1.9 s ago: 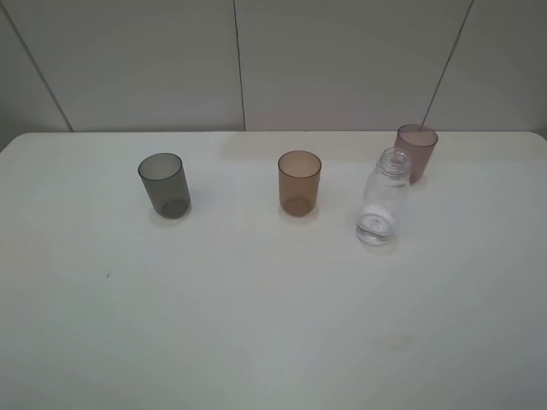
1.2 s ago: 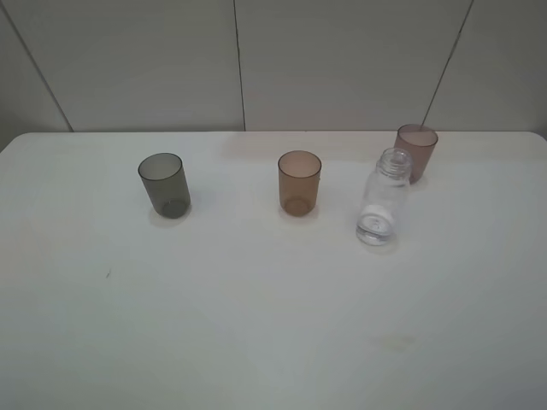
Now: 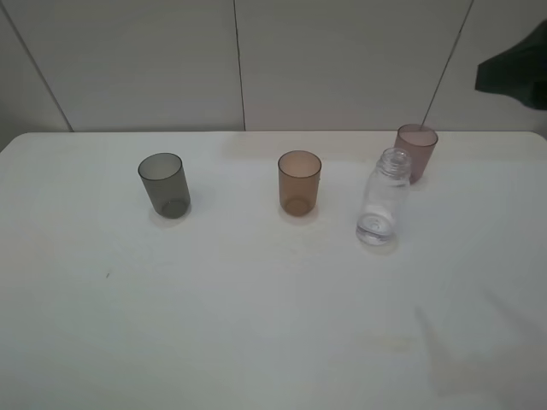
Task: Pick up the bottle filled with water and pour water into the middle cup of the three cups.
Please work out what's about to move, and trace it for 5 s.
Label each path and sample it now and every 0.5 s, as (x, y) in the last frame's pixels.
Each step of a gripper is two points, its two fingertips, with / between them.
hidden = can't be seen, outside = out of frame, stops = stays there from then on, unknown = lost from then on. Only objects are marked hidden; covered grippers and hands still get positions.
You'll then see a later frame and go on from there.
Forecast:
black robot gripper: (476, 83)/(545, 68) (412, 156)/(482, 138) (393, 207)/(462, 184) (387, 241)/(453, 213) (376, 245)/(439, 220) (366, 232)/(428, 214) (361, 213)/(422, 200) (348, 209)/(407, 197) (344, 204)/(403, 193) (350, 202)/(399, 193) (355, 200)/(396, 193)

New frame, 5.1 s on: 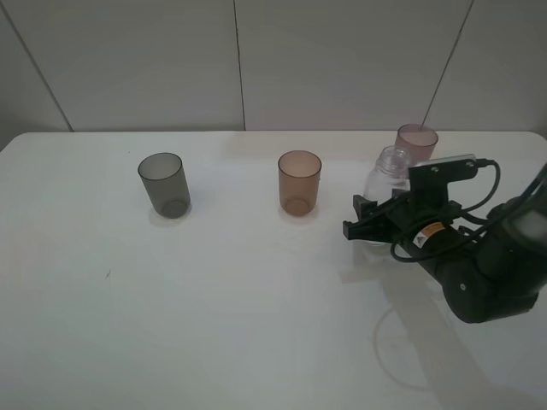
clear plastic bottle: (384, 196) (393, 168) (385, 163) (369, 151) (383, 142) (377, 151) (368, 151) (365, 146) (363, 143) (363, 142) (361, 138)
black robot gripper: (356, 200)/(396, 193) (365, 179)/(406, 171) (358, 181)/(399, 165) (343, 169)/(384, 147) (359, 159)/(394, 130) (354, 166)/(383, 131) (351, 169)/(371, 128) (353, 166)/(364, 123) (355, 165)/(358, 120) (356, 164)/(356, 119) (357, 160)/(351, 115)

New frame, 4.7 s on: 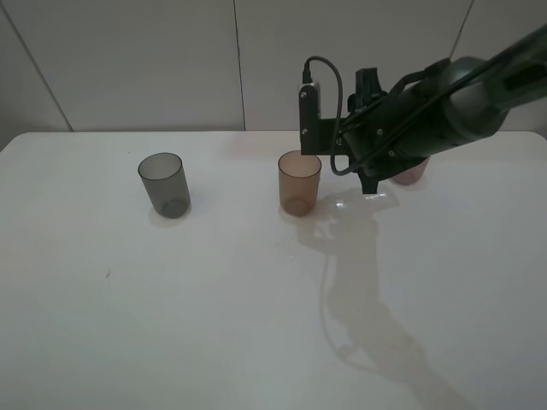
clear plastic bottle: (362, 142) (359, 133) (357, 125) (357, 124) (356, 124) (354, 109) (352, 104) stops
black robot gripper: (356, 164)/(355, 119) (356, 155)/(349, 110) (358, 148)/(345, 104) (360, 147)/(343, 103) (361, 147)/(341, 103) (358, 131)/(337, 88) (358, 126)/(334, 85) (360, 125)/(331, 86) (361, 125)/(330, 87) (361, 125)/(330, 87) (352, 129)/(335, 85)

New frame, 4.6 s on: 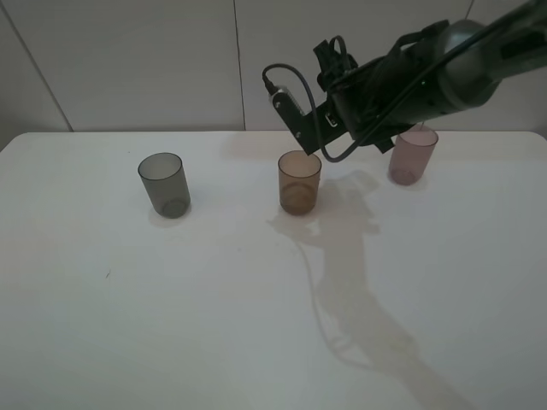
clear plastic bottle: (352, 104) (349, 106) (360, 104) (367, 133) (373, 161) (380, 189) (378, 193) stops
black robot gripper: (361, 125)/(330, 87) (350, 130)/(336, 85) (343, 122)/(371, 85) (346, 147)/(379, 119) (349, 171)/(388, 153) (352, 195)/(396, 187) (348, 173)/(405, 164) (354, 161)/(416, 150) (391, 182)/(448, 162) (473, 173)/(537, 141) outside

